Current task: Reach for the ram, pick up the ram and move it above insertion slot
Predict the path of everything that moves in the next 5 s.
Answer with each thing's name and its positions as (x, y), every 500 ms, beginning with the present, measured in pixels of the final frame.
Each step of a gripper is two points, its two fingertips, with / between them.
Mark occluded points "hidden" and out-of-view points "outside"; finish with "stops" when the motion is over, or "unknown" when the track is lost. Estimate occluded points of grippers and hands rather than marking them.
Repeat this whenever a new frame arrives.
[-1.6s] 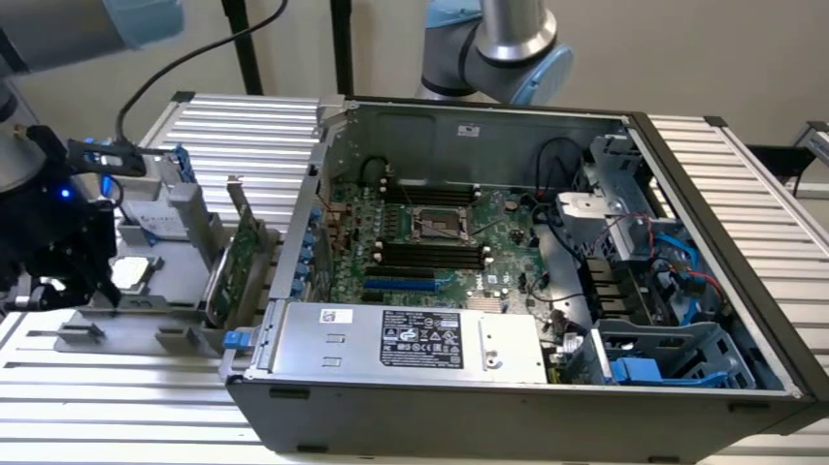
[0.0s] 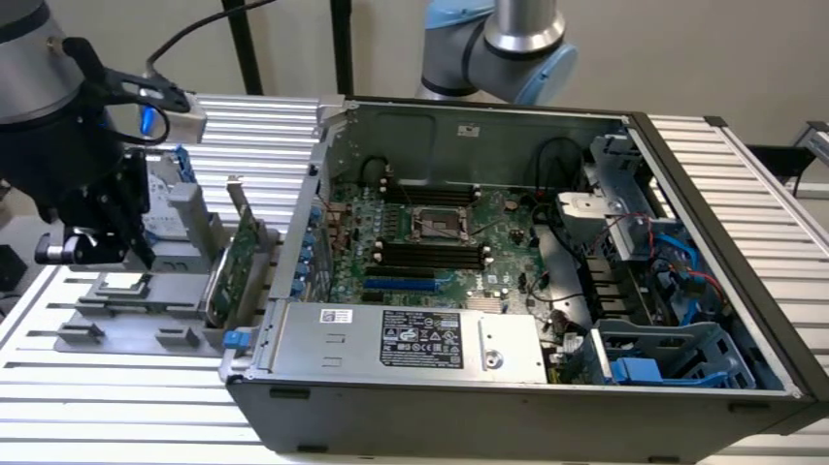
green RAM stick: (133, 261) (150, 246) (166, 232) (182, 217) (207, 213) (233, 212) (260, 212) (289, 212) (316, 212) (343, 211) (368, 208)
black robot gripper: (140, 261)/(144, 254) (158, 246)/(161, 240) (176, 232)/(179, 225) (193, 217)/(196, 211) (217, 213)/(219, 206) (243, 212)/(245, 205) (269, 212)/(271, 205) (296, 212)/(297, 205) (323, 212)/(324, 205) (351, 211)/(352, 205) (377, 208)/(377, 202)

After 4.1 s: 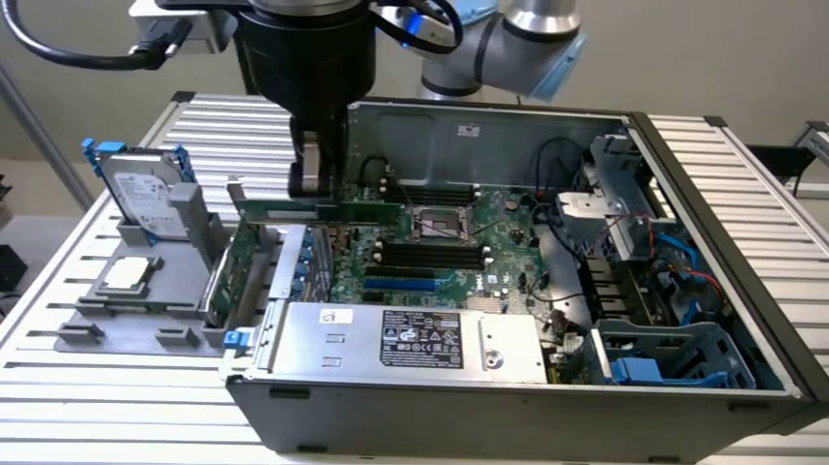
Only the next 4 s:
green RAM stick: (323, 212) (348, 211) (372, 207) (391, 199) (403, 191) (418, 190) (431, 189) (441, 188) (447, 187)
black robot gripper: (329, 212)/(330, 205) (357, 211)/(357, 204) (381, 207)/(381, 201) (400, 201)/(400, 194) (413, 192)/(413, 186) (428, 191)/(428, 185) (442, 190)/(442, 183) (451, 189)/(451, 183) (457, 189)/(457, 182)

